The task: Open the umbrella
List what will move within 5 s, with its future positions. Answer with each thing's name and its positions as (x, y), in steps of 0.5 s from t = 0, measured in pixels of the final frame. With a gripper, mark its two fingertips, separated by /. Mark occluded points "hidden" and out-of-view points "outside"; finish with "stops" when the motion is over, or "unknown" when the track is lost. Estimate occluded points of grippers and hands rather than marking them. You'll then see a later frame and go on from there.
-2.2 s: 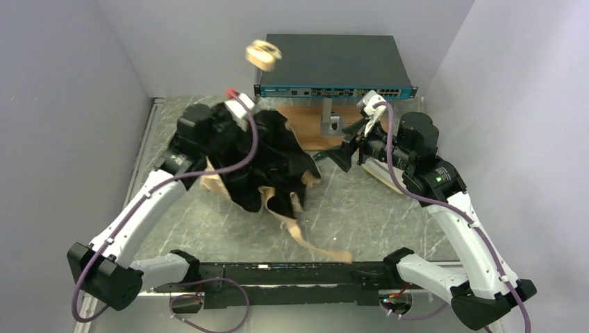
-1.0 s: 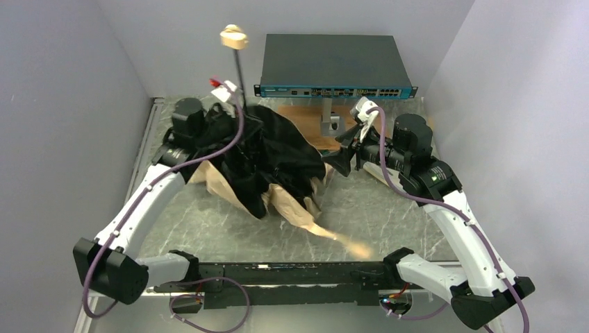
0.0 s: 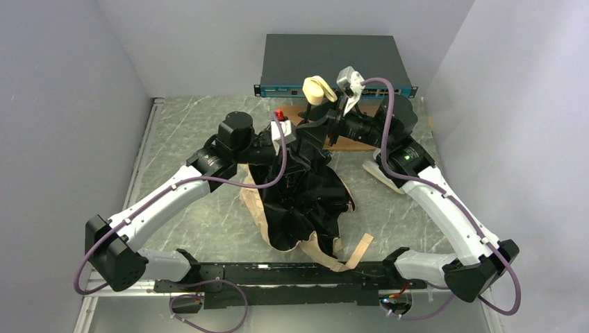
beige and black umbrella: (300, 193) (301, 190) (302, 181) (298, 174) (294, 172) (286, 173) (278, 175) (274, 182) (279, 184) (282, 183) (271, 177)
robot's left gripper: (311, 167)/(311, 168) (304, 158)/(307, 171) (299, 157)/(301, 165) (292, 151)/(295, 160) (289, 145)/(293, 156) (288, 146)/(291, 156) (273, 165)/(278, 176) (265, 158)/(274, 178) (285, 152)/(288, 162) (278, 163)/(280, 167) (269, 154)/(269, 154)
robot's right gripper: (291, 127)/(298, 113) (294, 117)/(295, 117) (297, 112)/(297, 111) (293, 106)/(294, 105) (291, 102)/(292, 101) (292, 102)/(293, 101) (293, 98)/(293, 98) (297, 111)/(298, 110) (291, 125)/(291, 124) (284, 119)/(285, 118) (281, 111)/(281, 110)

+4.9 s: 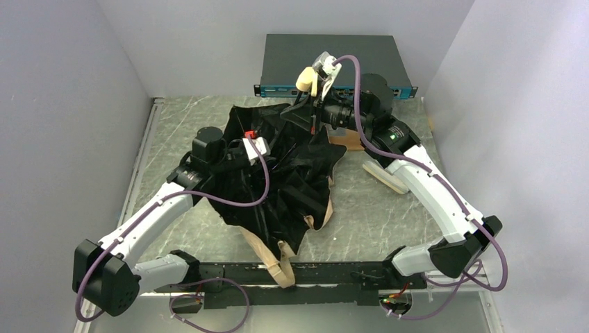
beige and black umbrella: (277, 176) (245, 182) (216, 140) (196, 115) (190, 113) (191, 117) (183, 119) (175, 122) (167, 125) (143, 118) (144, 115)
robot's left gripper: (273, 155)/(274, 159) (246, 156)/(246, 156) (222, 129)/(222, 129) (213, 122)/(213, 122) (209, 119)/(209, 119) (210, 124)/(210, 124) (211, 127)/(208, 137) (214, 136)/(213, 139) (202, 126)/(201, 130) (193, 109)/(192, 113) (190, 93)/(189, 96)
robot's right gripper: (281, 112)/(282, 111) (283, 129)/(292, 111) (310, 141)/(325, 115) (289, 145)/(299, 115) (271, 172)/(276, 156) (276, 178)/(278, 172) (277, 177)/(277, 176) (277, 177)/(277, 176) (273, 167)/(273, 166) (279, 161)/(279, 160) (278, 153)/(278, 152)

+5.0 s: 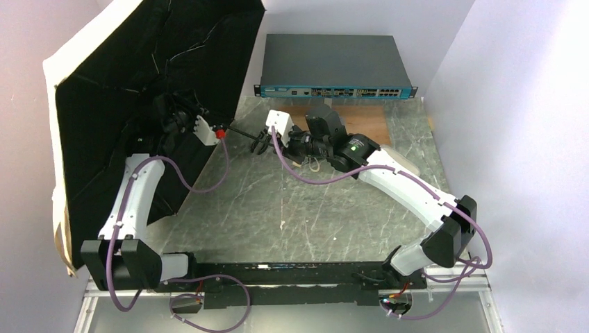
beige and black umbrella: (144, 115) (142, 121) (142, 129) (143, 130) (145, 124) (147, 119) (143, 114) (141, 111) (139, 111) (142, 118) (147, 130)
robot's left gripper: (189, 90)/(189, 93) (147, 89)/(147, 90) (154, 91)/(154, 93) (155, 92)/(155, 93) (160, 91)/(159, 93) (164, 80)/(164, 82) (163, 75)/(162, 77) (158, 76)/(158, 78) (160, 77)/(160, 80) (147, 67)/(146, 79) (167, 100)/(164, 119)
robot's right gripper: (277, 152)/(277, 151) (286, 181)/(291, 162) (263, 165)/(270, 137) (246, 174)/(250, 160) (253, 164)/(254, 163) (254, 158)/(255, 157) (254, 156)/(254, 155) (251, 155)/(251, 153) (253, 154)/(253, 153) (250, 156)/(250, 154) (252, 173)/(252, 172)

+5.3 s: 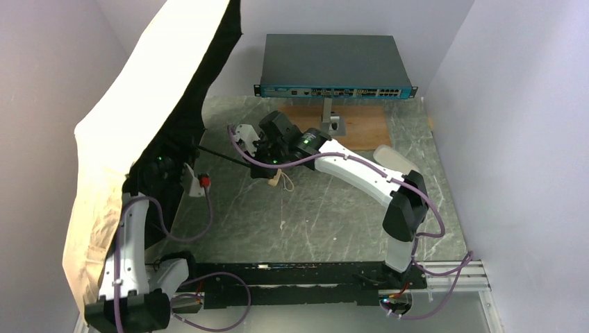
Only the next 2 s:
beige and black umbrella: (150, 137) (159, 122) (168, 106) (191, 108) (230, 133)
robot's left gripper: (194, 138)/(189, 158) (211, 170)/(202, 192) (219, 179)/(214, 206) (198, 204)/(206, 232) (185, 227)/(200, 253)
robot's right gripper: (252, 175)/(252, 174) (240, 163)/(240, 162) (234, 151)/(235, 150) (236, 170)/(250, 156) (248, 178)/(262, 155)

